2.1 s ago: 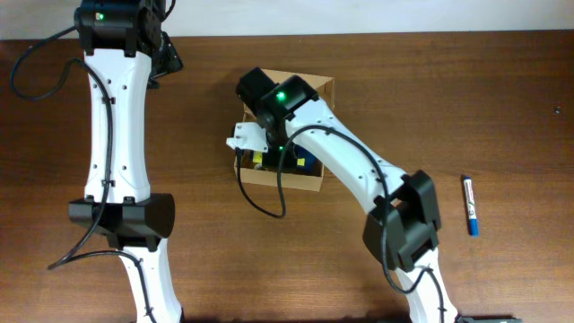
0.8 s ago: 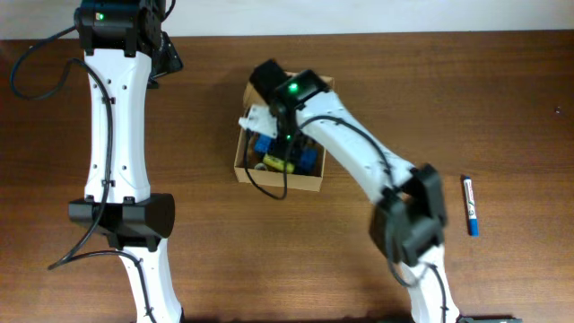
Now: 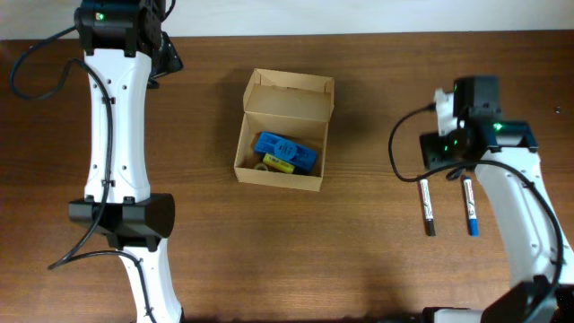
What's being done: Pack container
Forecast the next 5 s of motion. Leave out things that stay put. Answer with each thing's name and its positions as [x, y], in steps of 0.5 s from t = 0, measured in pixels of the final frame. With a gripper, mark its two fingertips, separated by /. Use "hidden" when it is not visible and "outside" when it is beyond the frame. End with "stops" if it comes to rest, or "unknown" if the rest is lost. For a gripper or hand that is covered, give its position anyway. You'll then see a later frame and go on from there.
white marker with black cap: [427, 205] [427, 205] [429, 205] [432, 183] [418, 142] [370, 97] hidden [276, 157] hidden hidden [280, 159]
robot's right gripper: [427, 153]/[455, 148] [412, 195]/[436, 193] [429, 207]/[431, 207] [429, 203]/[429, 203] [436, 132]/[436, 132] [330, 110]/[330, 110] [277, 138]/[277, 138] [276, 156]/[276, 156] [273, 162]/[276, 147] [285, 129]/[292, 106] [416, 120]/[440, 106]

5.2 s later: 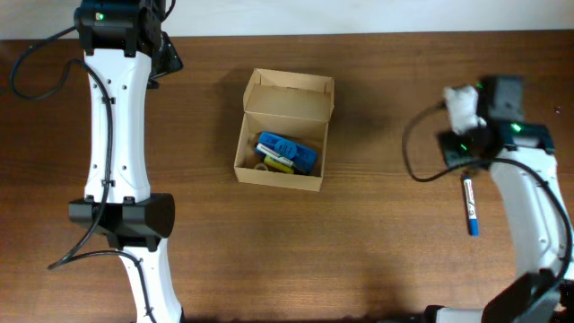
white marker with blue cap: [470, 205] [470, 205] [470, 205] [473, 205] [467, 151] [402, 144] [322, 153] [274, 158] hidden hidden [279, 175]
robot's right gripper: [448, 153]/[473, 148] [483, 182]/[506, 185] [463, 197]/[480, 199] [473, 202]/[474, 202] [464, 158]/[464, 158] [351, 76]/[351, 76] [272, 144]/[272, 144] [271, 155]/[271, 154] [276, 175]/[278, 162] [277, 156]/[282, 134] [373, 76]/[373, 76]

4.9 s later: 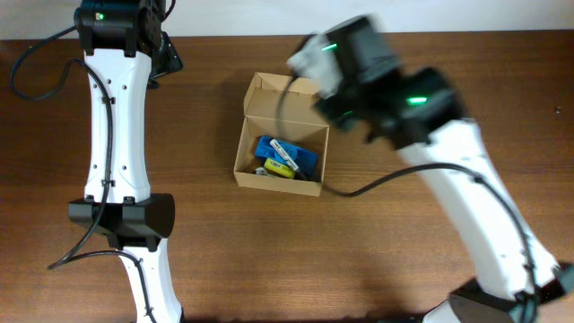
robot's left gripper: [108, 84]/[158, 67] [167, 83]/[176, 81] [224, 155]/[224, 155] [214, 161]/[214, 161] [214, 157]/[215, 157] [214, 158]/[215, 158] [215, 156]/[216, 156] [210, 132]/[210, 132] [212, 102]/[213, 101] [230, 112]/[230, 112] [241, 100]/[241, 99]
robot's right gripper: [340, 85]/[344, 80] [414, 110]/[414, 110] [373, 172]/[373, 172] [332, 192]/[332, 192] [309, 189]/[309, 189] [316, 192]/[316, 192] [318, 197]/[318, 197] [347, 116]/[347, 116] [375, 111]/[375, 111] [357, 123]/[357, 123] [322, 112]/[322, 112]

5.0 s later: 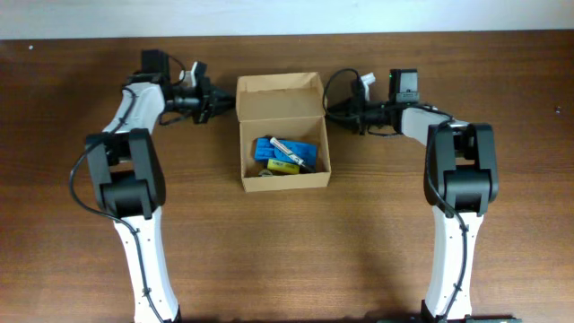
cardboard box with lid: [284, 132] [285, 129] [285, 127] [285, 130] [285, 137] [282, 147] [281, 155] stops
robot's left gripper: [241, 100]/[241, 99] [258, 89]/[258, 89] [259, 70]/[259, 70] [252, 62]/[252, 62] [248, 75]/[248, 75] [256, 87]/[256, 87] [253, 97]/[253, 97] [245, 96]/[245, 96] [215, 90]/[215, 90] [208, 88]/[208, 88] [208, 88]/[208, 88]
robot's right gripper: [322, 112]/[322, 112] [318, 102]/[318, 102] [320, 81]/[320, 81] [305, 87]/[305, 87] [300, 82]/[300, 82] [298, 71]/[298, 71] [297, 63]/[297, 64] [266, 82]/[266, 82] [251, 97]/[251, 97] [346, 7]/[346, 7] outside

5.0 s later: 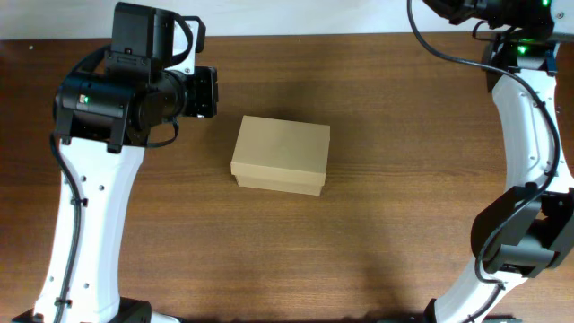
robot's left gripper: [208, 88]/[208, 88] [208, 88]/[208, 88] [207, 90]/[207, 90] [213, 111]/[213, 111] [237, 149]/[237, 149] [248, 167]/[248, 167] [251, 170]/[251, 170] [219, 103]/[222, 103] [112, 29]/[178, 26] outside [60, 25]/[138, 15]
robot's right gripper: outside outside [386, 63]/[386, 63] [338, 128]/[338, 128] [330, 153]/[330, 153] [323, 180]/[323, 180] [320, 177]/[320, 177] [366, 112]/[366, 112] outside outside [450, 6]/outside

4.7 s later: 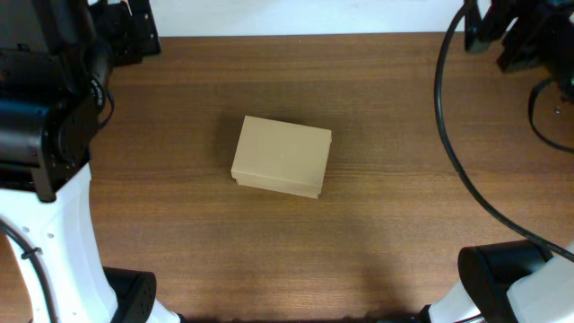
robot's left gripper: [58, 15]/[136, 4] [65, 43]/[141, 35] [70, 70]/[145, 65] [70, 70]/[145, 65] [69, 70]/[145, 65] [69, 70]/[145, 65] [69, 70]/[145, 65] [69, 70]/[145, 66] [69, 70]/[145, 66] [64, 42]/[141, 34] [40, 30]/[114, 10]
robot's right gripper: outside [445, 24]/[517, 14] [455, 38]/[530, 31] [513, 46]/outside [470, 140]/[542, 142] [442, 187]/[496, 195] [437, 192]/[486, 203] stops

